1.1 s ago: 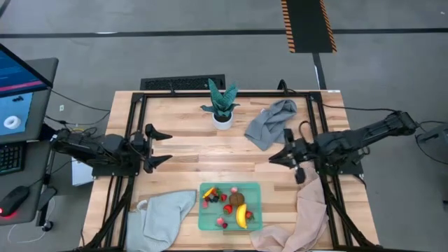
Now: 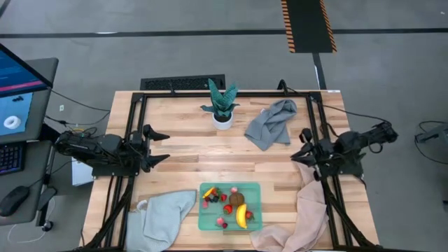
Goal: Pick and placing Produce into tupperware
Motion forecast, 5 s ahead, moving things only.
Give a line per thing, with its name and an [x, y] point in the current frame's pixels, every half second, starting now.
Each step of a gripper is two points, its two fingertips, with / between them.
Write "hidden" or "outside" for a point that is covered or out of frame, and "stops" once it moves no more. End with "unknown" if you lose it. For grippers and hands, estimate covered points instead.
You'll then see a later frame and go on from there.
robot's left gripper: [170, 137]/[170, 155] [170, 139]/[172, 156] [169, 138]/[171, 156] [166, 132]/[172, 147] [169, 135]/[169, 154] [169, 137]/[168, 157] [174, 143]/[172, 162] [174, 140]/[174, 159] stops
robot's right gripper: [292, 159]/[291, 156] [291, 158]/[290, 156] [290, 156]/[289, 153] [288, 149]/[287, 147] [291, 160]/[290, 157] [285, 153]/[285, 150] [283, 163]/[282, 160] stops

